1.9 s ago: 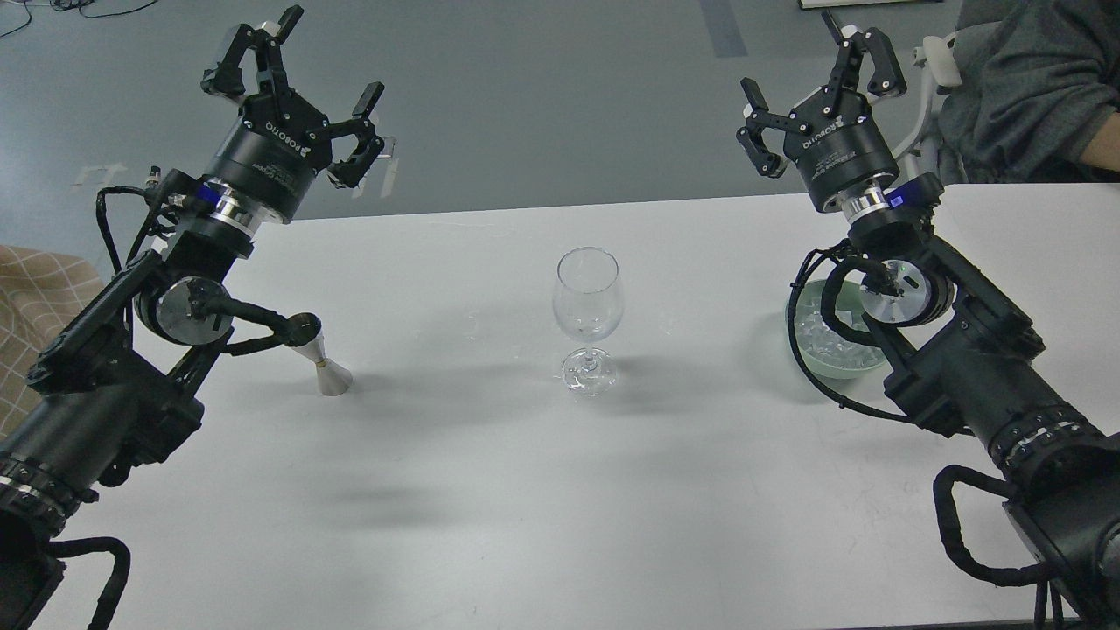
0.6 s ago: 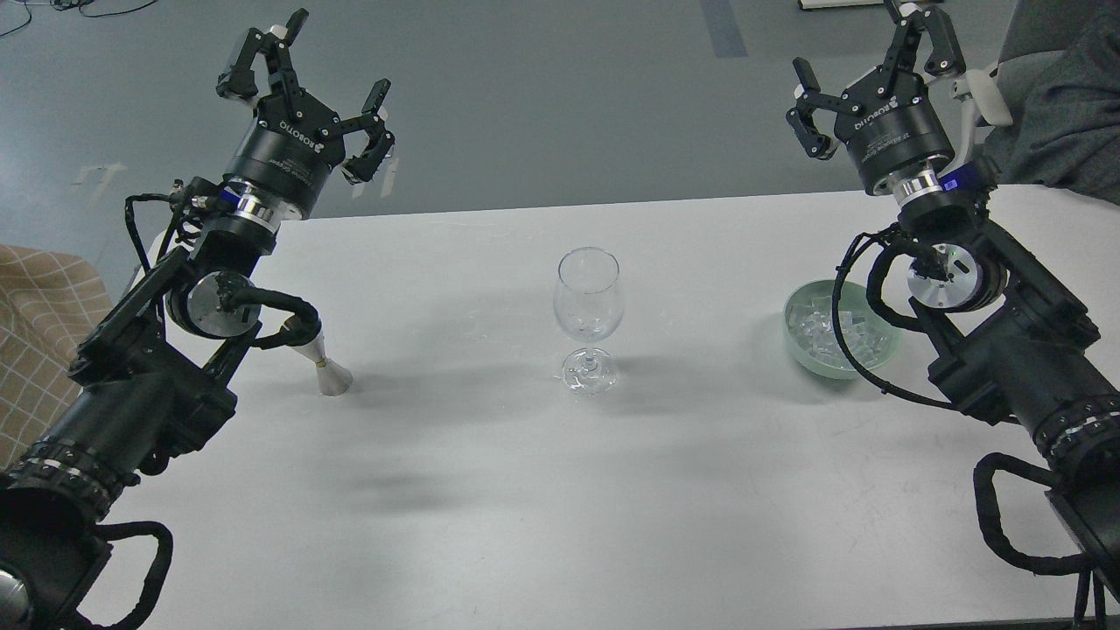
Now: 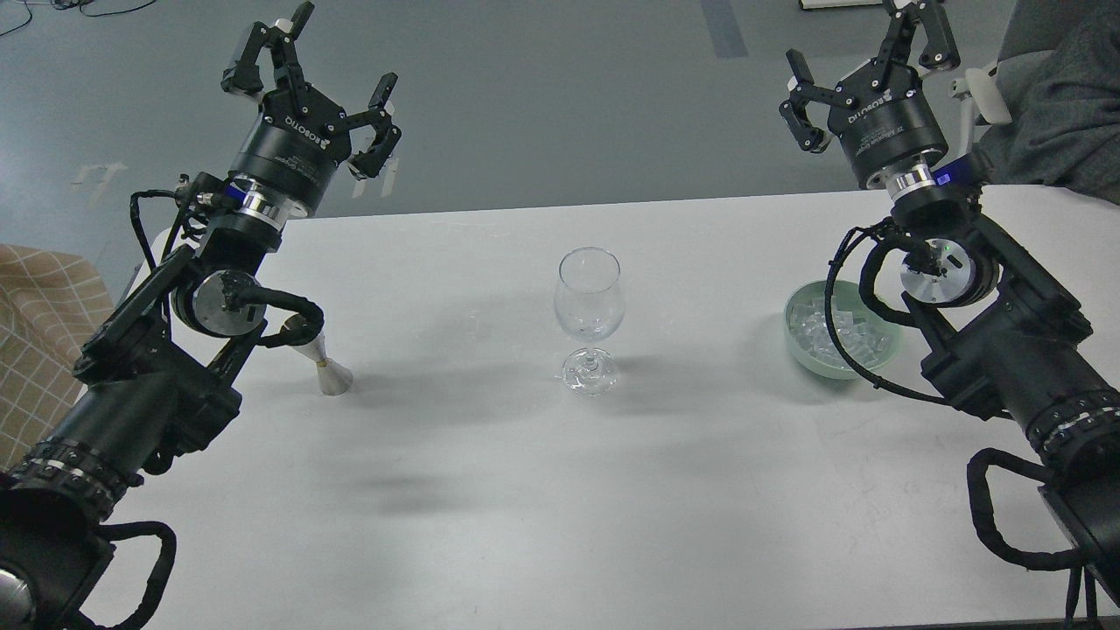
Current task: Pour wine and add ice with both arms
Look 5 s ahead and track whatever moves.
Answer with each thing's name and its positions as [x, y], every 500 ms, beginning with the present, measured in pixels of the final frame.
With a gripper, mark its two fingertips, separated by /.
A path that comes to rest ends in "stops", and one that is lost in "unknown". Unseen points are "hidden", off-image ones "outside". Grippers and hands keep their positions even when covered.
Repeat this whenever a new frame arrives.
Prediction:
robot's left gripper: [309, 9]/[387, 72] [310, 6]/[388, 70] [307, 7]/[385, 71] outside/[378, 62] [164, 25]/[259, 95] [103, 206]/[206, 250] [164, 374]/[253, 394] [220, 383]/[302, 394] [275, 356]/[350, 368] [276, 338]/[350, 349] [275, 337]/[347, 351]
robot's right gripper: outside/[795, 53] outside/[790, 51] outside/[788, 50] outside/[784, 50] outside/[781, 48] outside/[780, 56] [854, 1]/[776, 65] [853, 11]/[776, 74] [842, 21]/[769, 85] stops

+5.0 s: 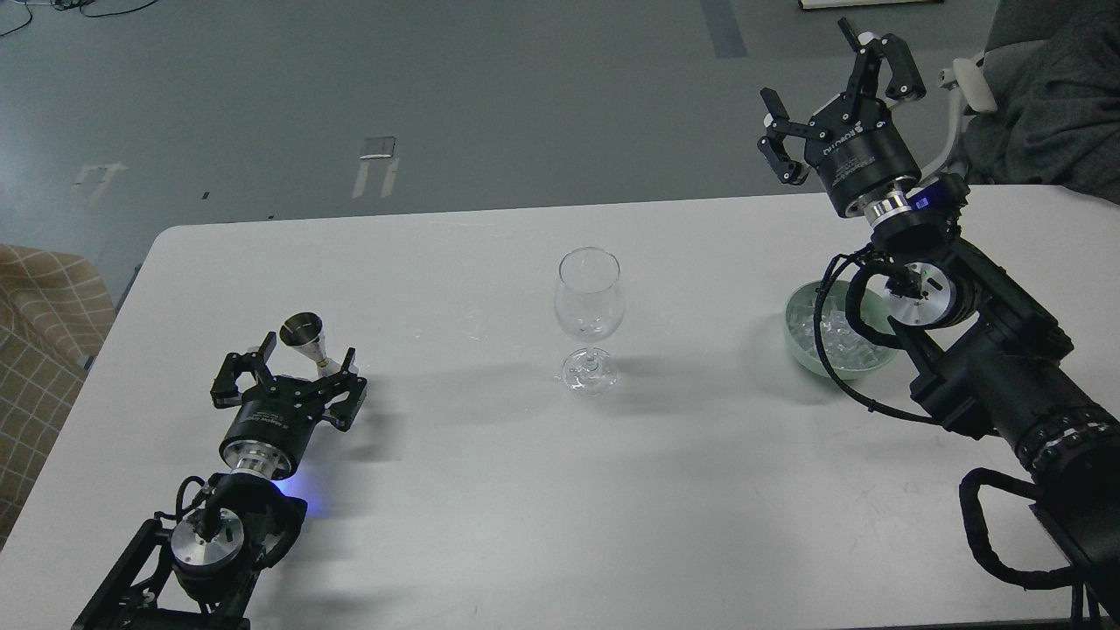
metal jigger: [320, 355] [318, 355] [320, 352] [323, 337] [331, 298] [380, 247] [426, 188] [477, 190] [500, 212] [516, 231] [522, 237]
robot's left gripper: [275, 337]/[347, 351] [296, 329]/[339, 340] [313, 330]/[334, 336] [324, 325]/[324, 325] [327, 287]/[327, 287] [395, 240]/[395, 240] [435, 172]/[435, 172] [488, 183]/[488, 183] [516, 205]/[516, 205] [526, 222]/[526, 222] [528, 225]/[528, 225]

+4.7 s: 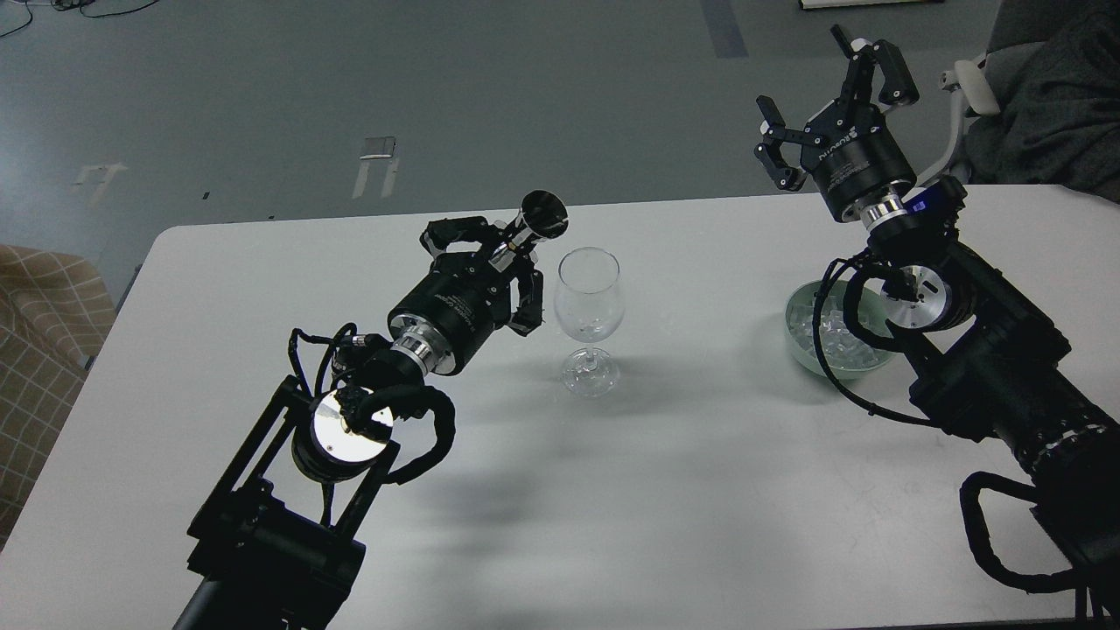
metal jigger: [520, 236] [524, 238] [525, 240] [522, 242] [528, 246] [536, 254] [528, 248] [527, 235] [523, 226] [517, 217] [500, 207]
robot's left gripper: [529, 225]/[529, 225] [528, 225]/[528, 225] [527, 228]/[527, 228] [524, 232]/[524, 232] [519, 229]/[519, 229] [530, 238]/[530, 238] [517, 229]/[517, 229] [519, 213]/[519, 213] [515, 201]/[515, 201] [524, 194]/[524, 194] [491, 186]/[491, 186]

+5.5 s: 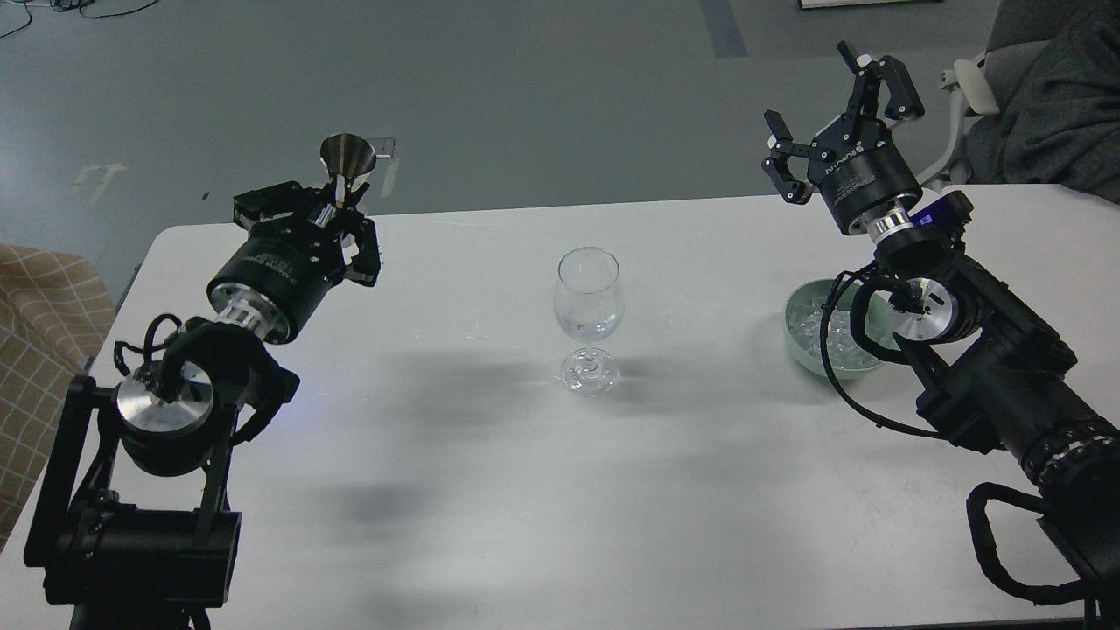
metal jigger: [343, 182] [333, 292] [336, 313] [338, 333] [339, 343] stops
robot's left gripper: [352, 179]/[352, 179] [335, 280]/[344, 283] [329, 310]/[356, 318] [326, 313]/[361, 324] [309, 313]/[371, 331] [300, 320]/[369, 343] [256, 367]/[327, 393] [72, 286]/[160, 327] [89, 69]/[176, 137] [178, 18]/[249, 91] [191, 21]/[261, 93]
robot's right gripper: [839, 52]/[772, 114] [841, 53]/[774, 115] [840, 58]/[773, 119] [840, 57]/[773, 119] [841, 57]/[773, 119] [841, 57]/[773, 119] [851, 51]/[782, 113] [918, 27]/[872, 103] [875, 188]/[915, 203] [843, 298]/[896, 291] [824, 309]/[855, 305]

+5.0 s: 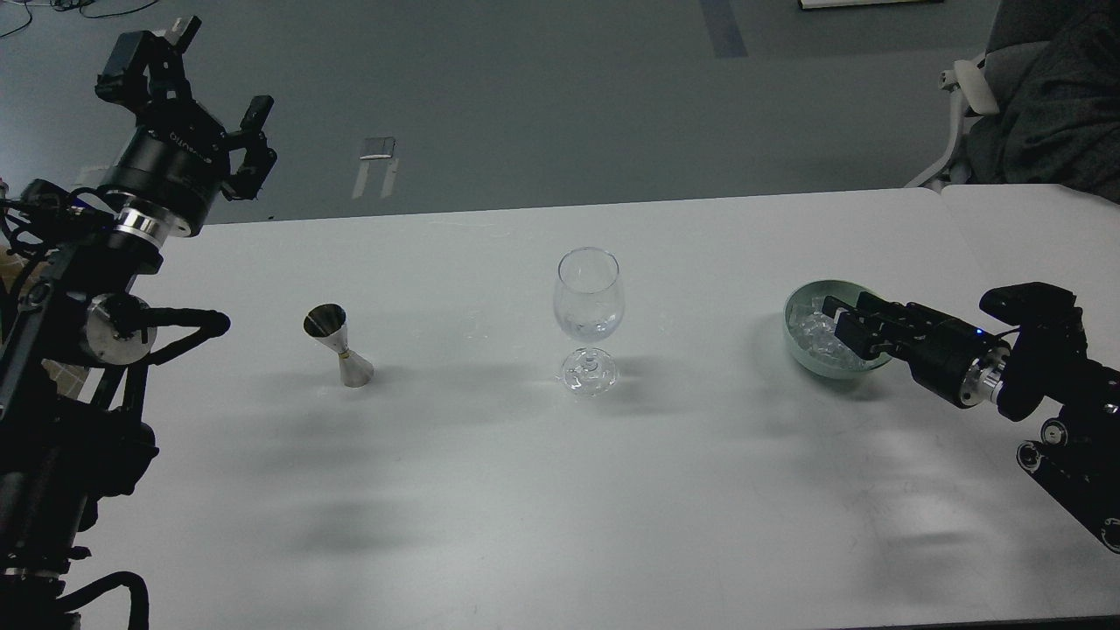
clear ice cube: [826, 322] [826, 322] [826, 322] [826, 322] [832, 314] [877, 252] [915, 141] [780, 172] [633, 236] [592, 258] [581, 265]
robot's right gripper: [824, 309]/[855, 305] [822, 315]/[854, 310] [814, 320]/[845, 312] [825, 319]/[848, 314] [828, 321]/[843, 318] [855, 307]/[855, 307] [923, 113]/[923, 113] [704, 62]/[704, 62] [605, 237]/[605, 237] [598, 248]/[598, 248] [585, 260]/[588, 256]

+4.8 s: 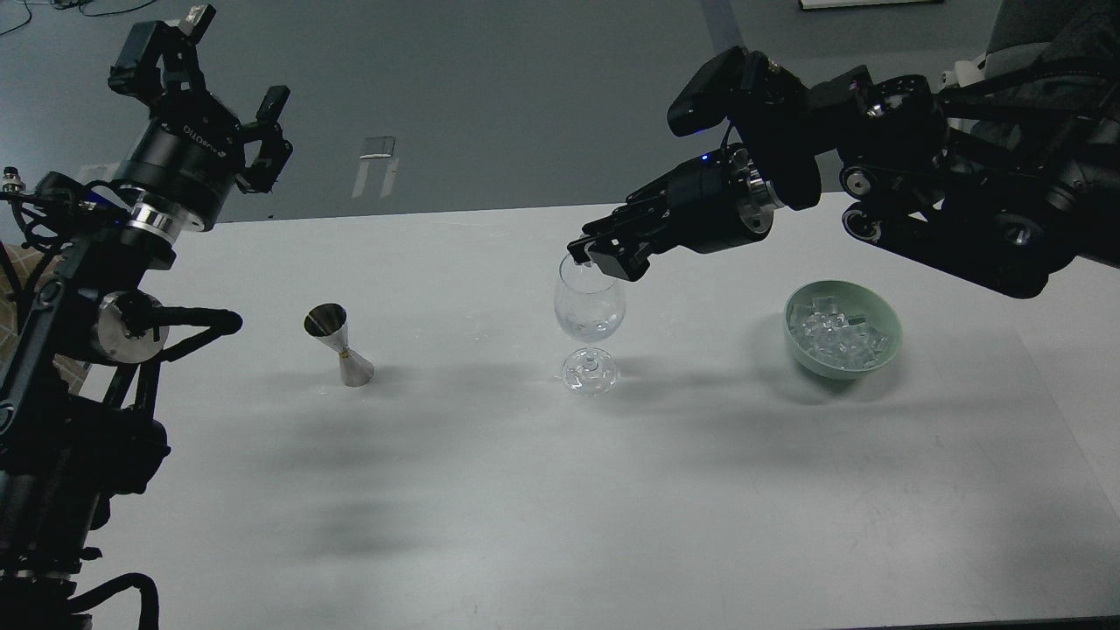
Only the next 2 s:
clear ice cube: [579, 263] [583, 268] [588, 314] stops
robot's left gripper: [206, 10]/[277, 84] [206, 11]/[277, 84] [203, 11]/[274, 84] [199, 12]/[270, 86] [222, 42]/[287, 111]
robot's right gripper: [584, 251]/[584, 251] [581, 266]/[594, 249] [579, 268]/[604, 236] [620, 5]/[658, 7] outside/[761, 12]

